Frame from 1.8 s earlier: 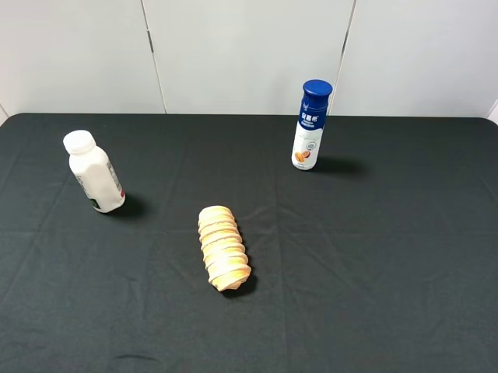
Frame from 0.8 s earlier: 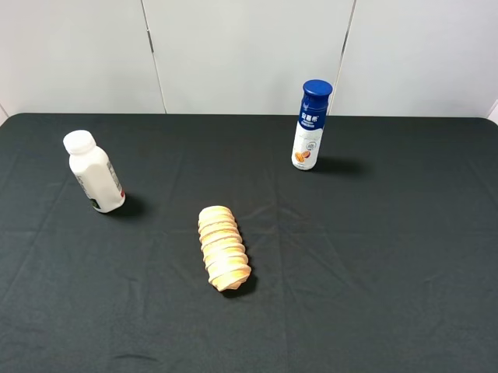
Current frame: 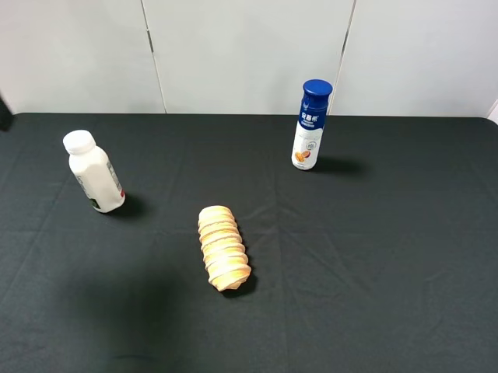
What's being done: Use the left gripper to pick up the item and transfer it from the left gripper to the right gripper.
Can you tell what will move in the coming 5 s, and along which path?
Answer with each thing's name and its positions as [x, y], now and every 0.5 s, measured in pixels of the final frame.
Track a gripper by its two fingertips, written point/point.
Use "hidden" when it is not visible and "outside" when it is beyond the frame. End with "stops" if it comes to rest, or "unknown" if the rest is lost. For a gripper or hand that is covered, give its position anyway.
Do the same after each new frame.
white plastic bottle with white cap: [96, 173] [96, 173] [96, 173] [98, 173] [97, 173] [89, 171] [64, 151] [97, 138] [156, 145] [228, 147] [253, 148]
left gripper: [0, 136]/[8, 129] [19, 148]/[82, 144] [53, 167]/[120, 165] [70, 174]/[121, 171] [77, 171]/[114, 169] [69, 169]/[108, 168] [40, 148]/[84, 145] [70, 136]/[114, 125] [129, 143]/[169, 128] [201, 146]/[238, 124] [224, 148]/[260, 122]

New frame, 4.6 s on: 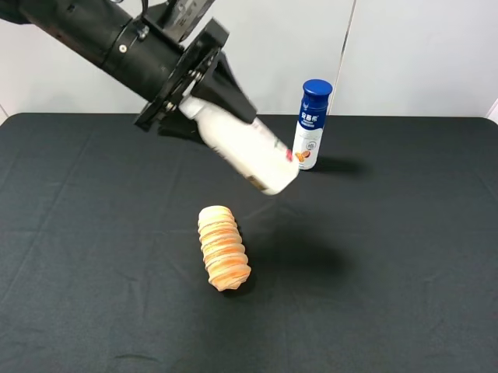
white plastic bottle with white cap: [244, 146] [255, 149] [263, 151] [263, 151] [265, 145] [268, 142] [267, 145] [266, 144] [264, 142] stops
left gripper: [216, 145]/[253, 120] [226, 148]/[262, 122] [233, 151]/[268, 123] [233, 151]/[268, 123] [237, 145]/[272, 116] [240, 144]/[275, 113] [239, 145]/[274, 114] [238, 150]/[277, 110] [236, 157]/[283, 105] [176, 134]/[229, 85] [79, 92]/[135, 55]
right gripper: outside outside [350, 163]/[401, 111] [274, 180]/[319, 121] [237, 184]/[286, 123] [235, 191]/[289, 125] [243, 182]/[283, 133] [246, 179]/[281, 137] stops

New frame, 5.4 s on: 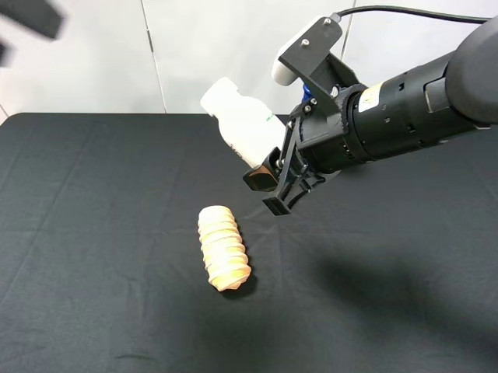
white plastic bottle with white cap: [261, 139] [261, 139] [261, 139] [262, 139] [264, 140] [301, 154] [363, 182] [382, 205] [375, 216] [374, 223] [372, 224]
right gripper: [245, 180]/[281, 138] [245, 180]/[281, 138] [245, 180]/[281, 138] [245, 179]/[281, 138] [245, 178]/[282, 139] [277, 187]/[315, 153] [338, 209]/[374, 181] [361, 227]/[394, 204] [360, 241]/[390, 218] [350, 241]/[399, 216] [360, 216]/[410, 192]

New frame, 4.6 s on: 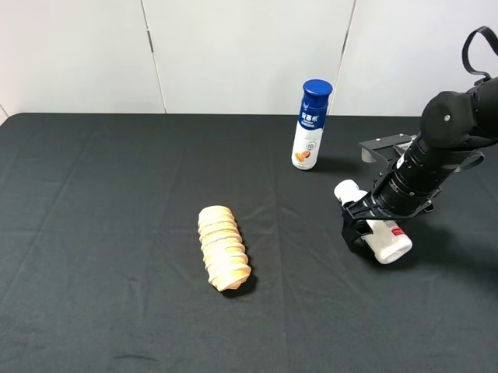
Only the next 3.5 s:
right gripper: [348, 241]/[401, 214] [364, 211]/[414, 187] [426, 192]/[469, 164] outside outside outside outside outside

